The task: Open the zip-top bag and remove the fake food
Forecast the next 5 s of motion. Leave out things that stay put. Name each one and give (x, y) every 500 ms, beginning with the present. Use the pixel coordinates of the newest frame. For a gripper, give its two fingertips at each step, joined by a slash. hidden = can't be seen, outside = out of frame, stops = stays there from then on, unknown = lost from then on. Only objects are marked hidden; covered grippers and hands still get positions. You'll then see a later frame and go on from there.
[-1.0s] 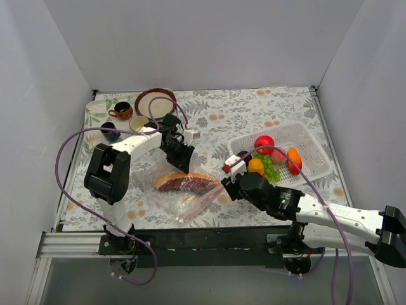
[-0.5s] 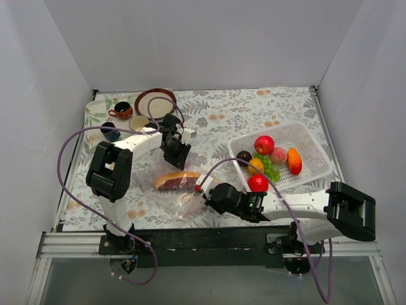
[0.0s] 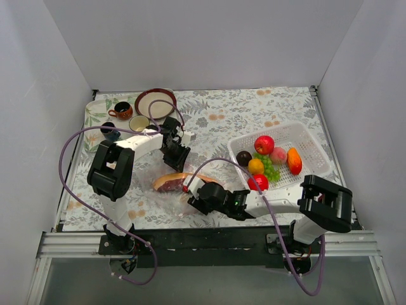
clear zip-top bag: (178, 189) (178, 189) (180, 187) (181, 188) (179, 190) (171, 188) (165, 184) (163, 187) (161, 190) stops
orange and dark red fake meat slab: (186, 182) (188, 184) (190, 184) (190, 187) (195, 192) (204, 196) (238, 165) (284, 151) (298, 144) (304, 142) (304, 142)
robot's left gripper: (178, 170)/(182, 172) (181, 173)/(184, 175) (182, 175)/(184, 177) (181, 181)/(183, 183) (178, 180)/(180, 181) (165, 177)/(167, 177) (154, 181)/(155, 181) (149, 181)/(150, 181) (146, 167)/(161, 172) (150, 152)/(165, 156) (149, 139)/(166, 145)
robot's right gripper: (196, 203)/(202, 192) (197, 193)/(204, 181) (201, 189)/(206, 178) (204, 186)/(204, 186) (208, 194)/(208, 194) (217, 202)/(217, 202) (252, 178)/(252, 178) (288, 160)/(288, 160) (282, 154)/(299, 152) (251, 141)/(275, 137) (222, 150)/(243, 139)

